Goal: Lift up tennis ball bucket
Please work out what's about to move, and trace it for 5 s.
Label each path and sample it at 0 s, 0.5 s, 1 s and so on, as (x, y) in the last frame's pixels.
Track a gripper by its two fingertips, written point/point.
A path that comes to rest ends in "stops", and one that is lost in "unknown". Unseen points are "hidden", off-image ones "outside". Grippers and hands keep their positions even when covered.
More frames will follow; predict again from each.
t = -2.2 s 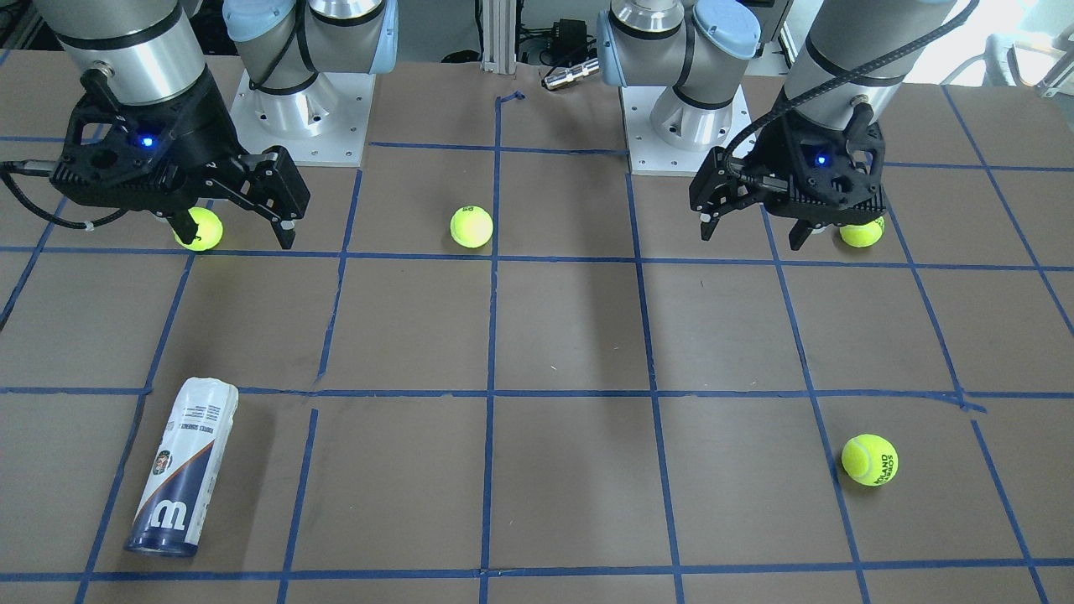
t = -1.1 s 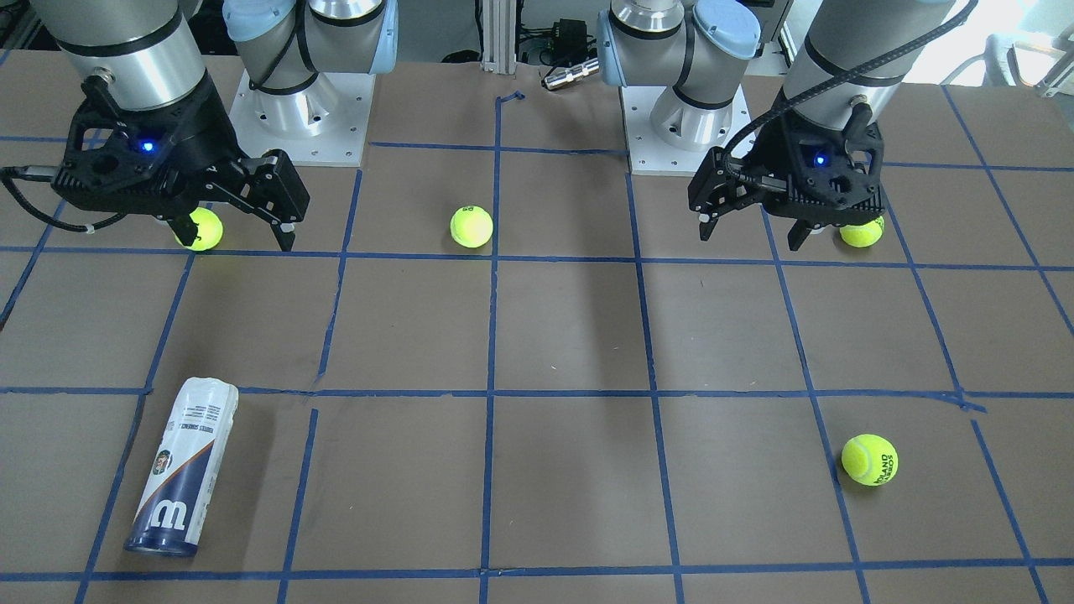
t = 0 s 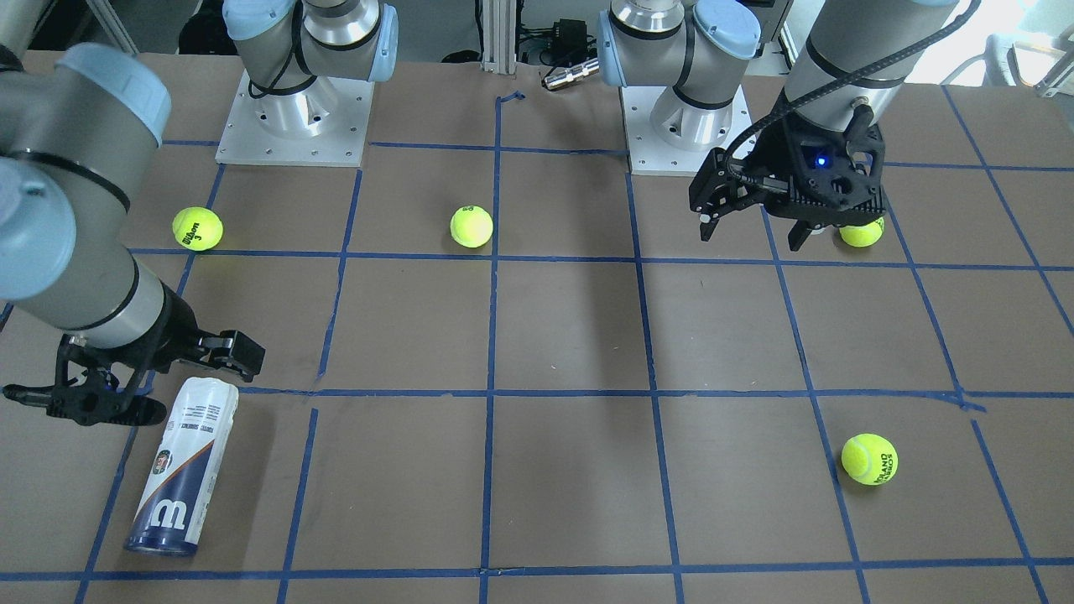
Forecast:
white and blue tennis ball can: (183, 466) (188, 467) (193, 468) (196, 469) (211, 469) (308, 459) (405, 450) (489, 437) (543, 425) (570, 433) (587, 438)
robot's left gripper: (787, 245)/(707, 236) (786, 245)/(706, 236) (786, 245)/(706, 237) (786, 246)/(706, 237) (786, 247)/(706, 238) (788, 247)/(707, 239) (812, 250)/(732, 243) (842, 252)/(761, 247) (848, 243)/(766, 238) stops
robot's right gripper: (248, 373)/(171, 365) (228, 444)/(157, 435) (233, 468)/(164, 460) (237, 470)/(175, 463) (234, 472)/(182, 467) (291, 465)/(237, 471) (436, 430)/(391, 458) (488, 413)/(464, 451) (563, 409)/(556, 452) (580, 416)/(580, 463) (577, 403)/(576, 461)

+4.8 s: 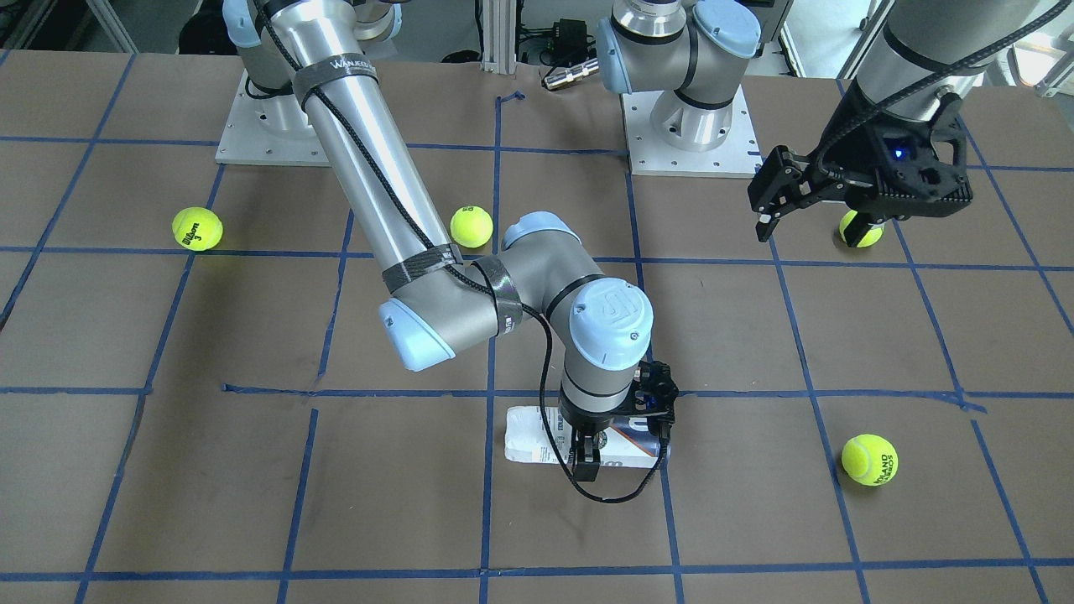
white and blue tennis ball can: (587, 438) (587, 438) (587, 438) (587, 438) (587, 438) (587, 438) (587, 438) (587, 438) (602, 447) (621, 457) (661, 460)
robot's left gripper: (844, 240)/(763, 236) (843, 242)/(763, 239) (832, 263)/(754, 258) (783, 345)/(713, 335) (726, 397)/(668, 385) (688, 421)/(637, 409) (675, 431)/(627, 419) (658, 438)/(615, 427) (641, 443)/(619, 440) (677, 466)/(669, 467) (705, 467)/(705, 467)
robot's right gripper: (579, 410)/(579, 464) (554, 393)/(548, 458) (417, 383)/(374, 457) (296, 323)/(210, 372) (282, 292)/(190, 299) (278, 273)/(186, 271) (275, 260)/(180, 258) (273, 253)/(178, 251) stops

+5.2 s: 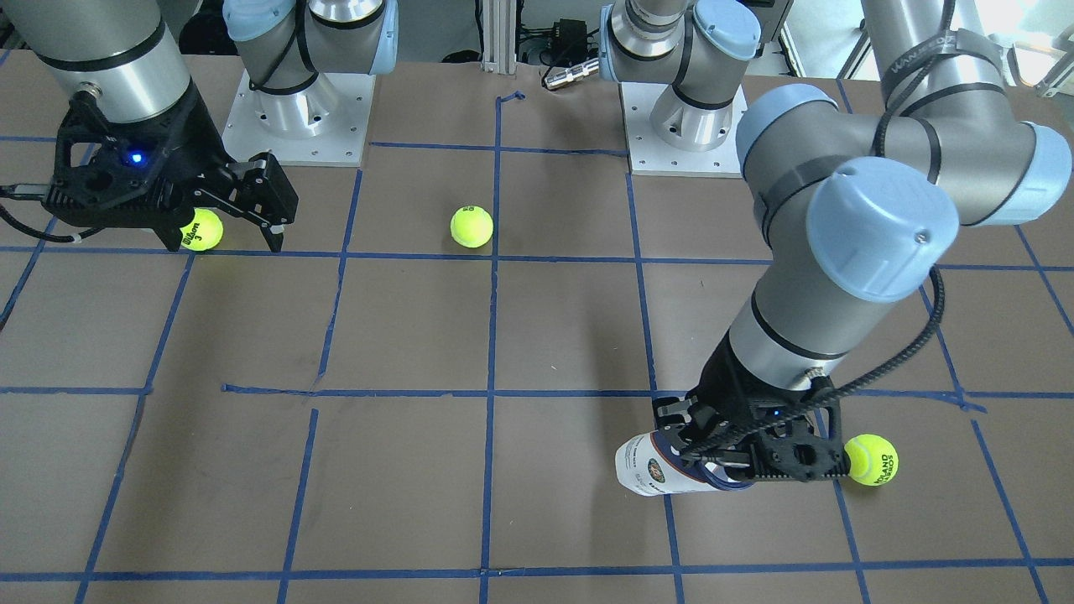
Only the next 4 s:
white and blue tennis ball can: (681, 461) (654, 469) (627, 477) (609, 467) (596, 455) stops
robot's left gripper: (691, 459)/(691, 459) (635, 461)/(635, 461) (600, 463)/(600, 463) (589, 452)/(586, 451) (608, 434)/(547, 424) (682, 358)/(592, 347) (774, 298)/(689, 296) (775, 277)/(694, 275) (796, 263)/(715, 264)

